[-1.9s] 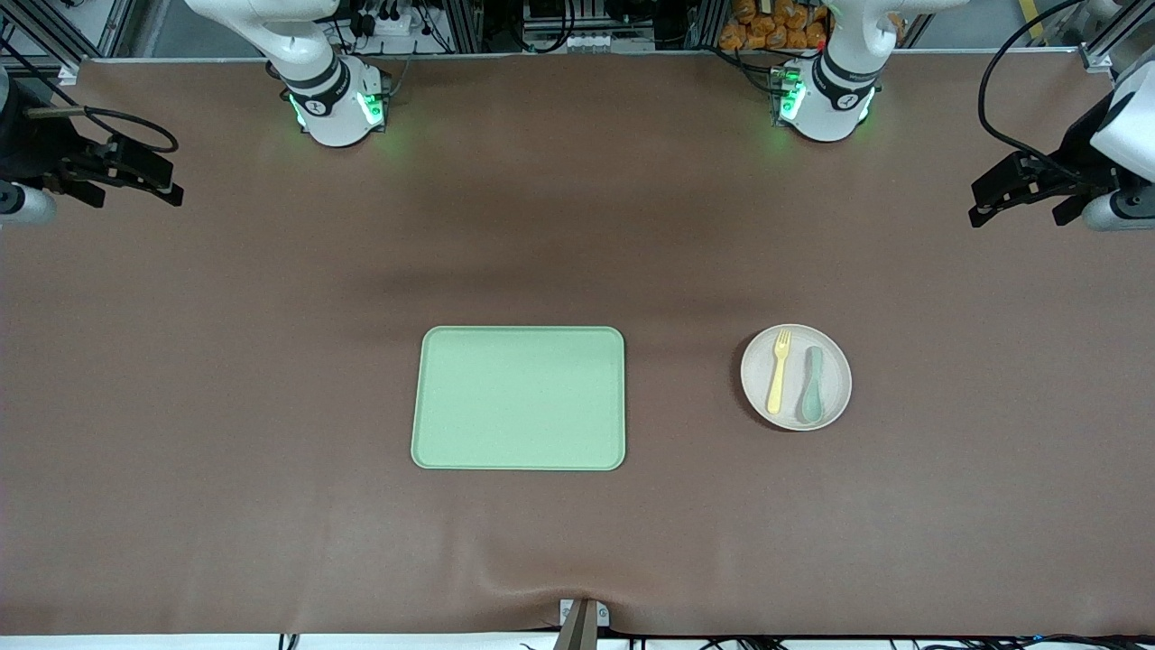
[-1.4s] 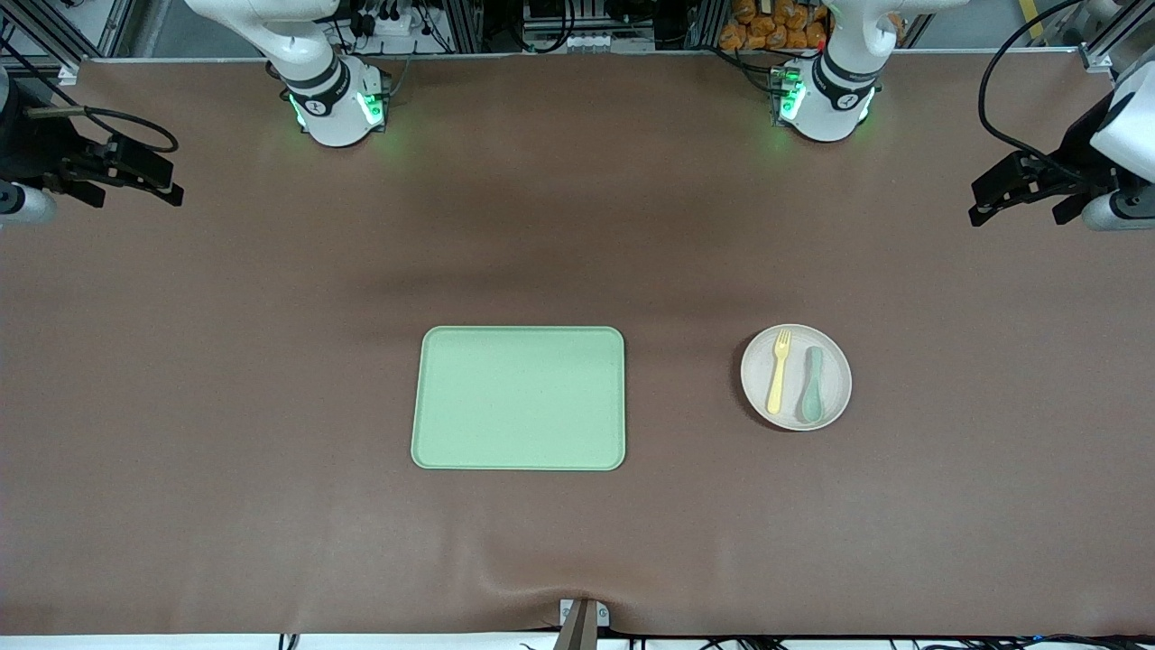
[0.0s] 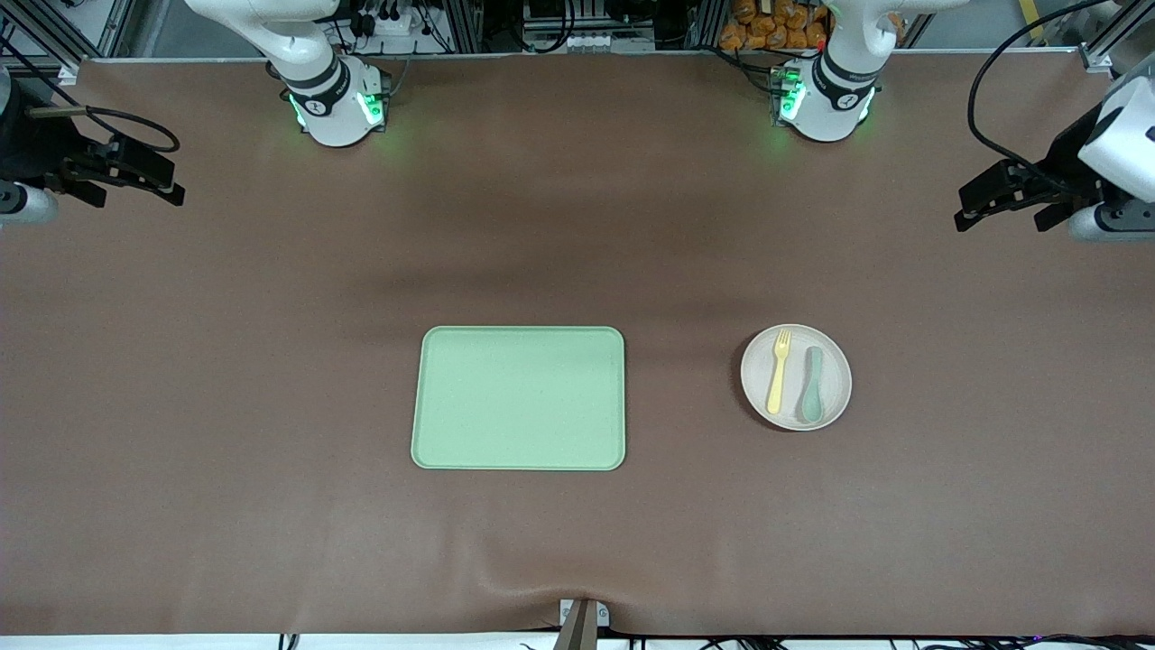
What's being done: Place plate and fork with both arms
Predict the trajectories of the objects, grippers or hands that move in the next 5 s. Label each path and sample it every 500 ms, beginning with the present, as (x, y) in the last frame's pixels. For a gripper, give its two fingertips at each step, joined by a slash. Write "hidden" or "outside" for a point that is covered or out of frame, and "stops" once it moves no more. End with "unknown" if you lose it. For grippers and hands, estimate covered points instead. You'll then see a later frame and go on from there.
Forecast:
robot's left gripper: (958, 227)/(1031, 226) (937, 281)/(1001, 281) (917, 318)/(978, 321) (892, 330)/(947, 332) (874, 343)/(925, 345) (860, 358)/(908, 364) (863, 377)/(906, 383) (839, 381)/(875, 385) (833, 382)/(861, 385) (835, 383)/(850, 384) (837, 383)/(842, 383)

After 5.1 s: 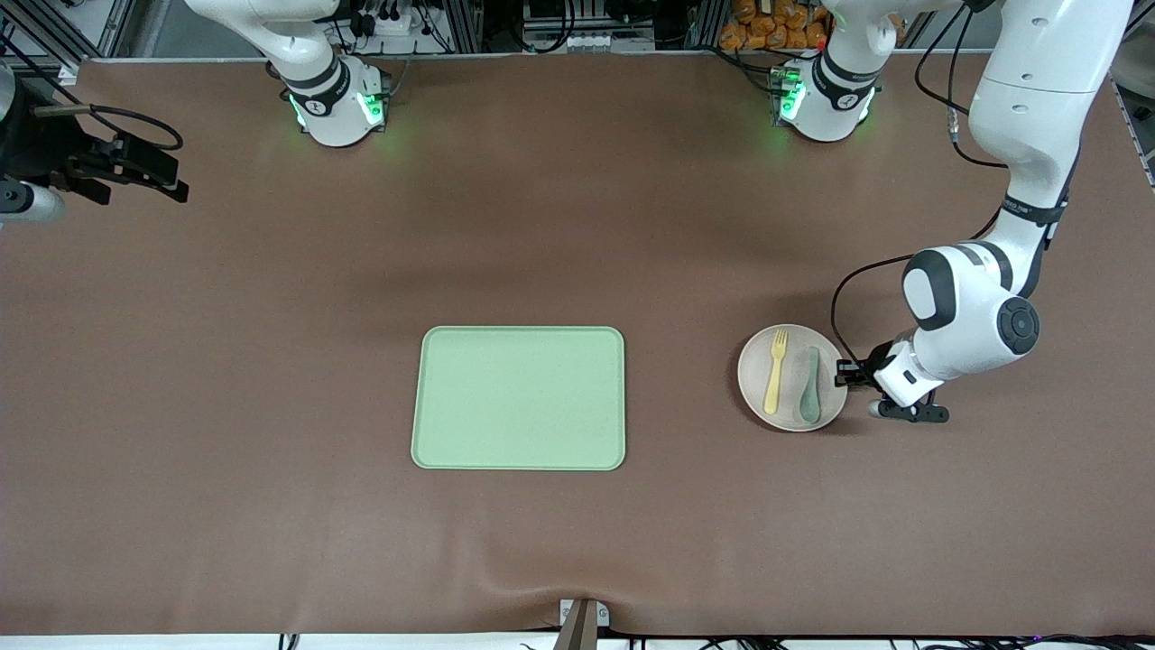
round beige plate: (792, 377) (789, 383) (767, 394) (742, 406) (664, 402) (600, 385) (563, 381) (553, 388) stops
yellow fork: (774, 372) (771, 375) (751, 389) (725, 399) (648, 396) (586, 379) (549, 377) (540, 384) stops
pale green spoon: (810, 386) (807, 390) (787, 403) (763, 417) (686, 412) (621, 394) (583, 390) (573, 395) stops
robot's left gripper: (838, 383)/(841, 384) (837, 387)/(839, 388) (820, 401)/(822, 402) (798, 414)/(800, 415) (721, 409)/(724, 409) (646, 388)/(649, 389) (612, 385)/(615, 385) (600, 386)/(602, 386) (604, 390)/(607, 390) (589, 404)/(624, 403) (691, 414)/(744, 410)
robot's right gripper: (111, 197)/(183, 195) (111, 197)/(183, 194) (111, 197)/(183, 194) (111, 197)/(183, 194) (112, 196)/(183, 194) (112, 195)/(184, 193) (116, 198)/(188, 195) (149, 217)/(218, 213) (192, 250)/(259, 243) (229, 280)/(292, 272) (334, 312)/(396, 302)

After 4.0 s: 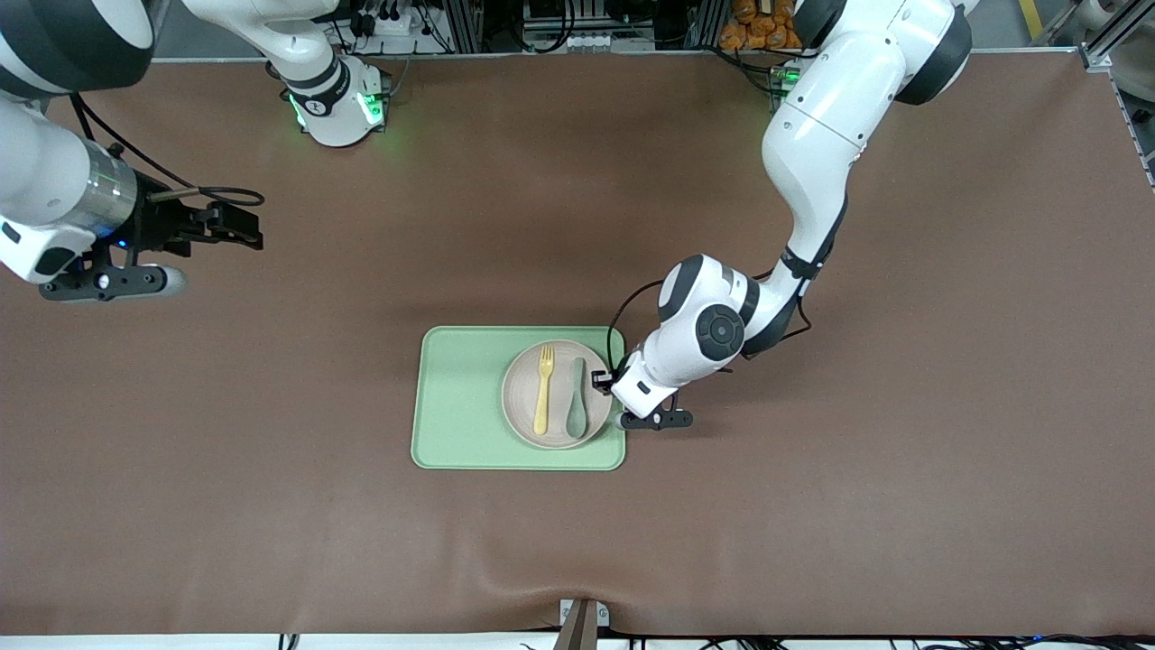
robot's left gripper: (604, 390)/(606, 390) (589, 402)/(622, 402) (685, 415)/(737, 411) (833, 385)/(888, 376) (932, 320)/(998, 312) (966, 288)/(1038, 277) (968, 255)/(1043, 245) (988, 261)/(1063, 250) stops
robot's right gripper: (191, 248)/(258, 241) (228, 278)/(291, 270) (325, 310)/(388, 300) (471, 347)/(529, 339) (489, 354)/(542, 347) (493, 380)/(533, 377) (517, 390)/(548, 387) (530, 386)/(559, 383) (532, 387)/(556, 385) stops

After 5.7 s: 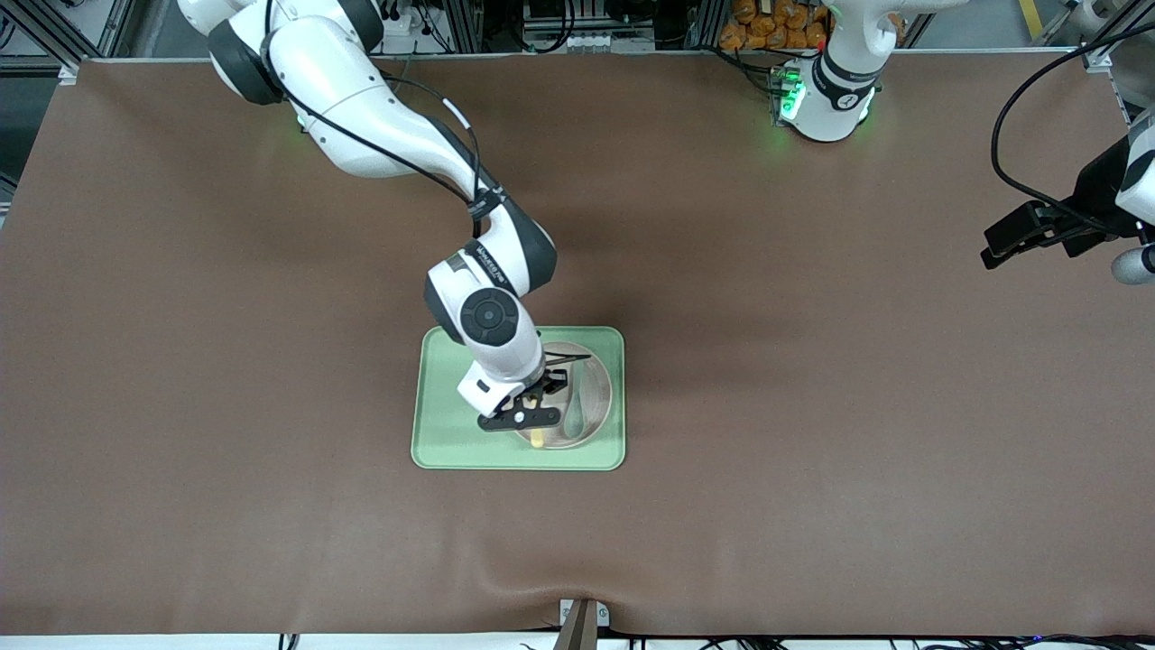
yellow fork: (538, 401) (514, 402) (491, 403) (467, 404) stops
robot's right gripper: (530, 398)/(537, 397) (493, 413)/(501, 413) (471, 405)/(478, 404) (463, 399)/(470, 398) (446, 399)/(483, 396) (396, 369)/(449, 369) (319, 342)/(376, 347) (220, 305)/(283, 309) (139, 231)/(212, 234) (109, 221)/(183, 224) (83, 221)/(162, 221)

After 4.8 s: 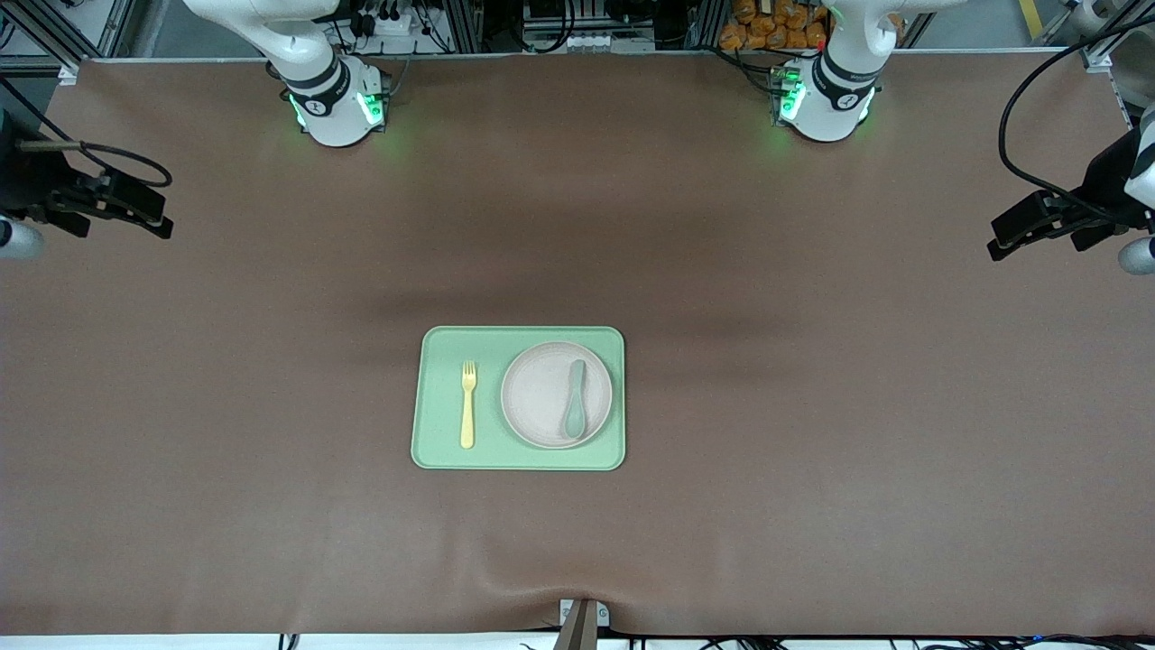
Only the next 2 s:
robot's left gripper: (995, 254)/(1071, 244) (989, 242)/(1065, 233) (982, 222)/(1060, 217) stops

